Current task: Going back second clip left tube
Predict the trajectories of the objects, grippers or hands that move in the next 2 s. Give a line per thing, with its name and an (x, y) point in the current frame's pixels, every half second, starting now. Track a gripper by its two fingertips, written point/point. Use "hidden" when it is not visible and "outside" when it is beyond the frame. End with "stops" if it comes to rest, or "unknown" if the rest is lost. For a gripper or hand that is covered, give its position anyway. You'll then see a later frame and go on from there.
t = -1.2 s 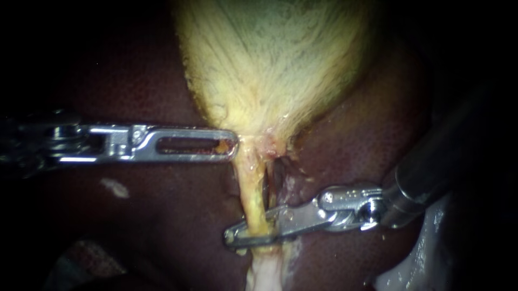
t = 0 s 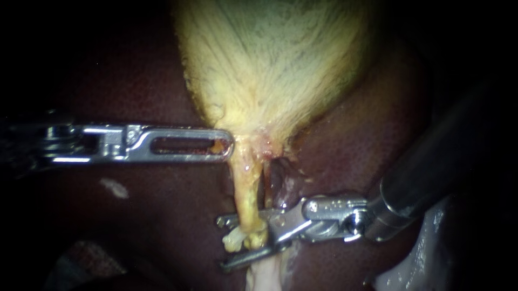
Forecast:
white surgical clip: (242, 237) (245, 230) (244, 226) (244, 226) (249, 227)
left gripper: (234, 144)/(232, 148) (233, 144)/(231, 149) (231, 145)/(229, 150) (232, 145)/(231, 150) (258, 158)/(257, 162)
right gripper: (218, 221)/(222, 267) (246, 200)/(249, 247) (287, 172)/(290, 222) (311, 156)/(315, 210) (312, 159)/(317, 213)

